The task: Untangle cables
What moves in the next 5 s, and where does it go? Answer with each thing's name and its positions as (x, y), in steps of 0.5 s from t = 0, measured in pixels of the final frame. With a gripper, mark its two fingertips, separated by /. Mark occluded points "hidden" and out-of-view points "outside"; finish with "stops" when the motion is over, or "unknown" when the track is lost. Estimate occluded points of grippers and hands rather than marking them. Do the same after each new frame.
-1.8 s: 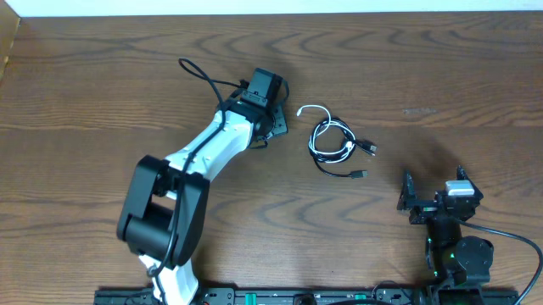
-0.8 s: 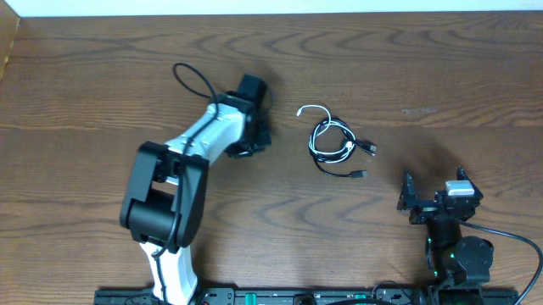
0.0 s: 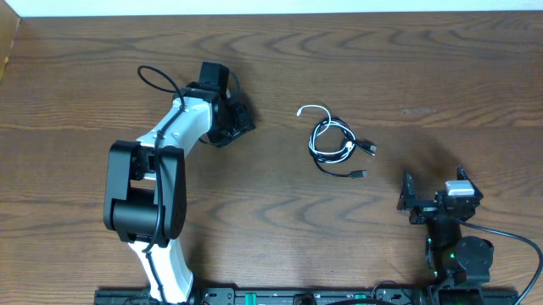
robot's left gripper: (235, 136)/(253, 126) (231, 136)/(250, 127) (232, 138)/(252, 129) (233, 137)/(253, 127) (242, 132)/(243, 132) (241, 131)/(243, 131) (239, 131)/(243, 130) (238, 131)/(242, 129) (215, 127)/(239, 119) (246, 132)/(268, 124) (289, 143)/(304, 140)

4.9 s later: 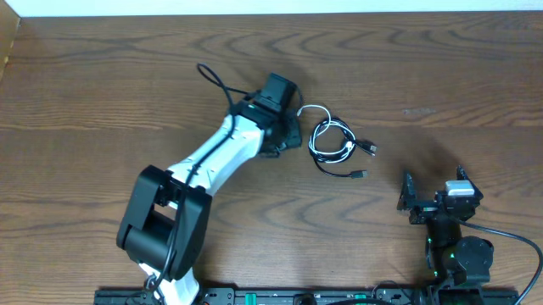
robot's left gripper: (285, 142)/(299, 139) (304, 151)/(320, 149) (293, 165)/(299, 165) (238, 156)/(247, 154) (200, 154)/(225, 143) (190, 155)/(224, 141) stops
robot's right gripper: (406, 171)/(454, 169) (406, 171)/(454, 169) (406, 171)/(454, 169) (406, 171)/(454, 169) (406, 171)/(454, 169) (406, 171)/(454, 169) (406, 171)/(454, 169) (406, 171)/(454, 169) (406, 171)/(454, 169) (401, 171)/(449, 166) (404, 168)/(455, 157)

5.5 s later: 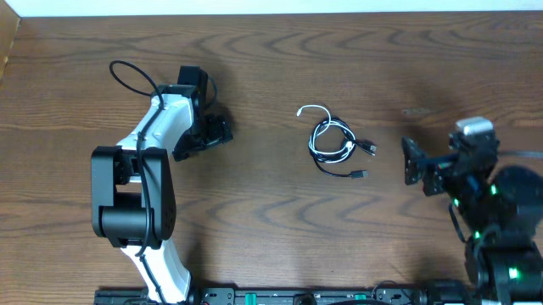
white cable: (329, 137) (329, 137) (329, 137) (329, 137) (329, 137) (329, 139) (327, 143) (326, 149) (325, 158) (324, 165) (324, 165)
black cable: (337, 148) (337, 148) (337, 148) (337, 148) (337, 148) (337, 150) (336, 154) (334, 160) (332, 170) (330, 177) (330, 177)
robot's right gripper: (402, 138)/(452, 126) (382, 128)/(411, 121) (364, 120)/(390, 121) (333, 125)/(351, 123) (318, 151)/(324, 149) (312, 156)/(324, 151) (321, 163)/(321, 163) (312, 153)/(321, 149) (318, 179)/(321, 177) (307, 170)/(322, 161) (334, 161)/(353, 157)

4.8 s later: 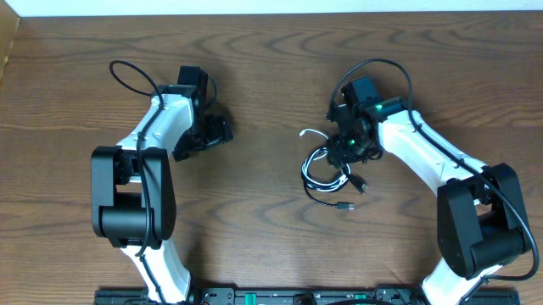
white cable: (324, 165) (324, 165) (324, 158) (313, 146) (314, 145) (314, 145) (315, 144) (315, 144) (315, 146) (316, 150) (317, 153)
black cable: (330, 177) (330, 177) (331, 171) (321, 155) (321, 155) (321, 155) (321, 155) (321, 155) (322, 157) (323, 160) (325, 164)
robot's right gripper: (329, 160)/(349, 154) (337, 159)/(346, 158) (345, 163)/(345, 163) (321, 141)/(342, 130) (298, 141)/(329, 125) (304, 136)/(312, 131) (292, 126)/(312, 114) (286, 116)/(313, 100) (305, 110)/(330, 101) (305, 114)/(305, 114) (316, 133)/(321, 132)

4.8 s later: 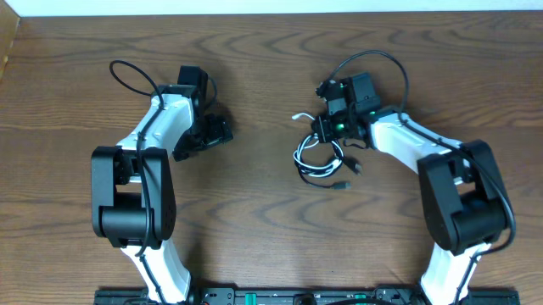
robot's right gripper: (313, 126)/(313, 126) (311, 136)/(325, 133) (304, 157)/(320, 154) (292, 164)/(309, 159) (289, 166)/(313, 159) (293, 160)/(328, 152) stops

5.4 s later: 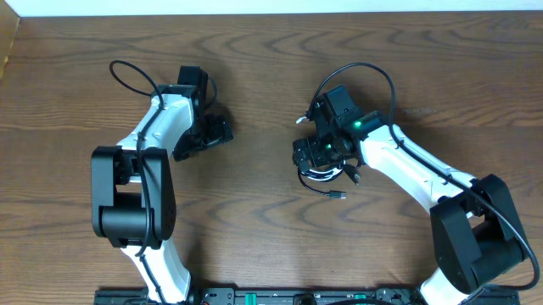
white cable: (319, 156) (319, 156) (319, 156) (319, 156) (319, 156) (320, 155) (321, 152) (322, 148) (324, 145) (324, 147) (323, 152)
robot's left gripper: (190, 154)/(224, 141) (216, 140)/(226, 135) (246, 137)/(249, 136) (246, 137)/(250, 136) (249, 140)/(258, 137) (279, 157)/(290, 154) (294, 170)/(307, 168) (293, 167)/(308, 165) (303, 159)/(319, 156) (304, 176)/(313, 175) (279, 186)/(291, 185)
robot's right gripper: (294, 159)/(329, 151) (294, 159)/(329, 151) (292, 154)/(326, 147) (300, 143)/(303, 143) (301, 147)/(311, 150) (316, 143)/(328, 149) (317, 139)/(325, 145) (313, 143)/(313, 143) (315, 145)/(315, 145) (319, 144)/(319, 144) (320, 143)/(320, 143)

